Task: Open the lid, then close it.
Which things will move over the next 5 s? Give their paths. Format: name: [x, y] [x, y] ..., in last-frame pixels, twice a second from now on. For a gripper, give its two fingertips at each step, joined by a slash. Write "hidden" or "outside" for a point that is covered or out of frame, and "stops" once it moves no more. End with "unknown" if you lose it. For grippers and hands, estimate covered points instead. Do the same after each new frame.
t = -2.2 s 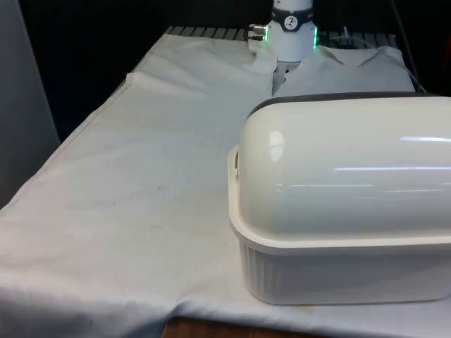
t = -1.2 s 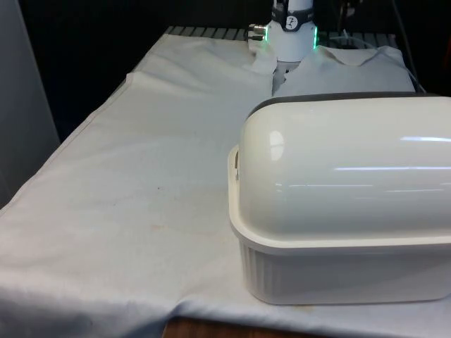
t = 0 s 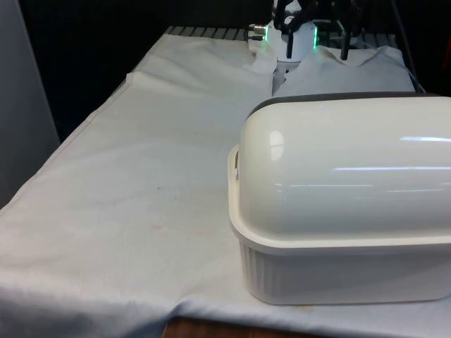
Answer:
black two-finger gripper: [289, 58]/[344, 60] [289, 80]/[343, 81] [289, 100]/[343, 100] [289, 113]/[345, 113] [297, 124]/[339, 124] [313, 129]/[328, 129] [321, 131]/[328, 131] [324, 132]/[331, 132] [331, 129]/[337, 129] [337, 125]/[344, 125] [343, 116]/[350, 116]

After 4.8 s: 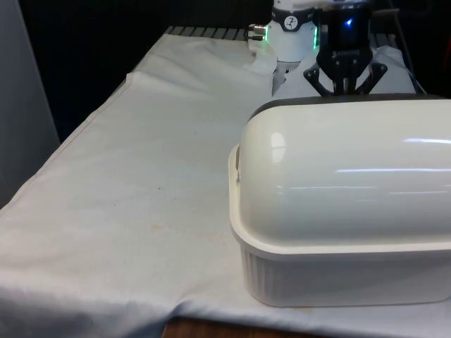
black two-finger gripper: [341, 122]/[348, 122] [346, 108]/[353, 108] [347, 99]/[354, 99] [350, 92]/[357, 92] [355, 81]/[362, 81] [359, 61]/[367, 60] [365, 34]/[373, 34] [370, 14]/[378, 13] [372, 14]/[381, 13] [345, 13]/[407, 9] [338, 13]/[424, 8]

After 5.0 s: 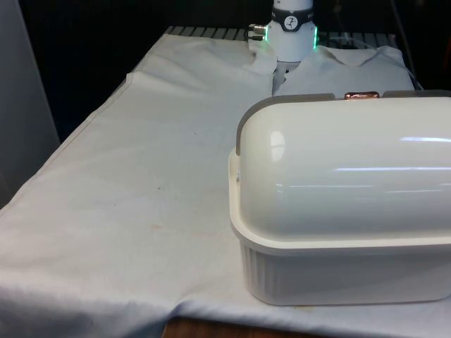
black two-finger gripper: [338, 13]/[424, 8] [343, 32]/[426, 27] [342, 46]/[424, 44] [362, 59]/[414, 58] [378, 75]/[395, 74] [376, 96]/[385, 95] [370, 104]/[379, 103] [368, 105]/[377, 104] [365, 103]/[374, 101] [361, 100]/[369, 100] [357, 99]/[365, 99]

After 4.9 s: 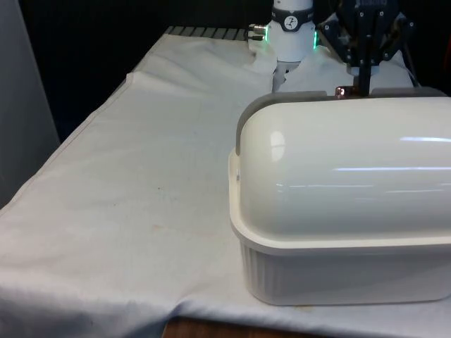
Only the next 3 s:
black two-finger gripper: [357, 99]/[365, 99] [355, 101]/[363, 102] [354, 105]/[361, 106] [355, 112]/[362, 113] [355, 117]/[362, 118] [352, 115]/[359, 116] [351, 114]/[358, 115]

